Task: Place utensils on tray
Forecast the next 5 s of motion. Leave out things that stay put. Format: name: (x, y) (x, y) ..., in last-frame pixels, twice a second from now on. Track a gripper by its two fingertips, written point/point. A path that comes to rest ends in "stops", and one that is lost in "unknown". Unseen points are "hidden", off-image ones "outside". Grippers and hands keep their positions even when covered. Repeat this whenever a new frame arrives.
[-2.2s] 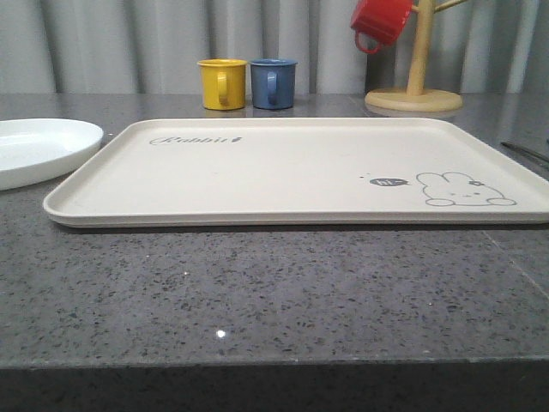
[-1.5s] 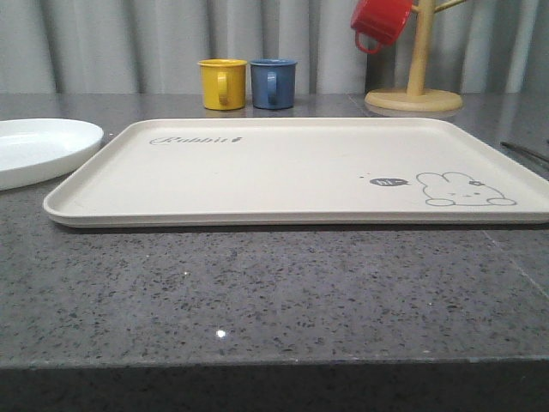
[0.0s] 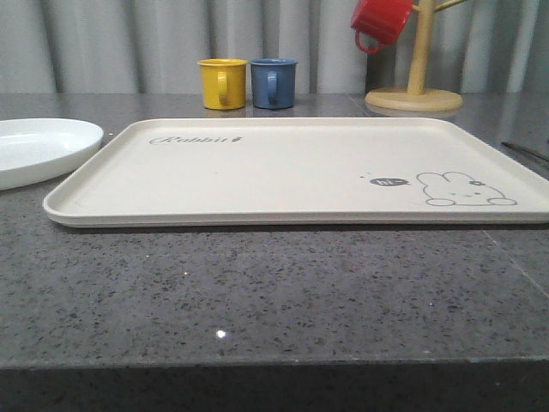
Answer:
white plate: (17, 153) (17, 153) (17, 153) (17, 153) (19, 152) (87, 114) (155, 108) (176, 131) (197, 154) (208, 167) (208, 167)

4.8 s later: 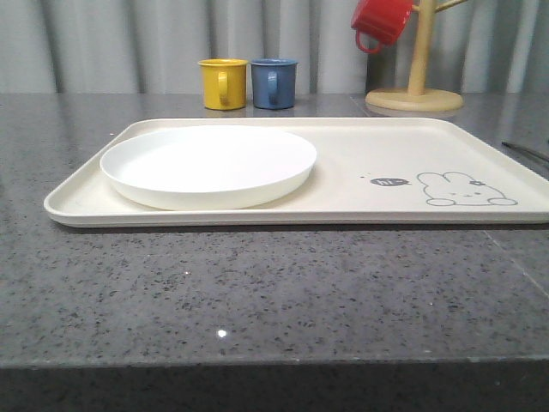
metal fork: (534, 154) (534, 154) (534, 154) (534, 154) (534, 154) (534, 154) (534, 154) (534, 154) (532, 140) (455, 97) (413, 112)
right gripper: outside outside outside outside outside outside (537, 163)/(547, 167) (542, 165)/(547, 168) (544, 151)/(547, 154) (431, 95)/(444, 101) (383, 107)/(397, 112)

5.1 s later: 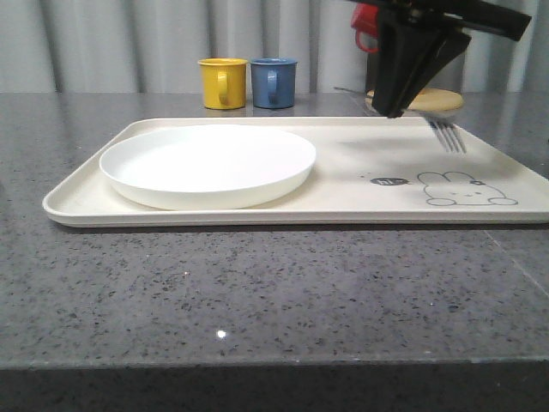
metal fork: (408, 116) (380, 160) (369, 169) stops
pair of metal chopsticks: hidden hidden hidden hidden hidden hidden (544, 138) (476, 116) (428, 171) stops
right gripper: (378, 111)/(392, 116) (357, 152)/(375, 156) (378, 132)/(413, 134) (449, 81)/(495, 78) outside outside outside (475, 118)/(494, 124) (422, 170)/(448, 176) (491, 98)/(532, 98) outside

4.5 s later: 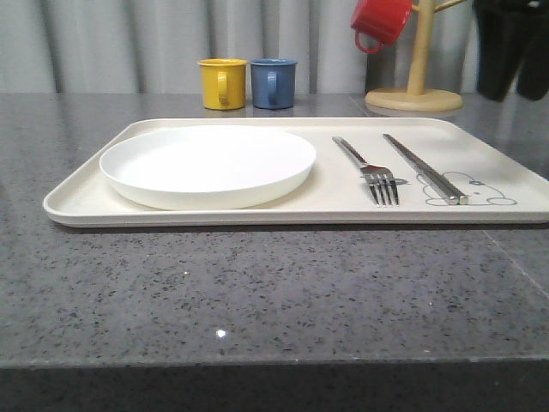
metal spoon: hidden hidden hidden hidden hidden (503, 111) (482, 158) (487, 169) stops
right gripper: (491, 98)/(532, 98) outside outside outside outside (492, 108)/(507, 114) (463, 148)/(480, 155) (471, 134)/(500, 143) (498, 59)/(530, 66) outside outside

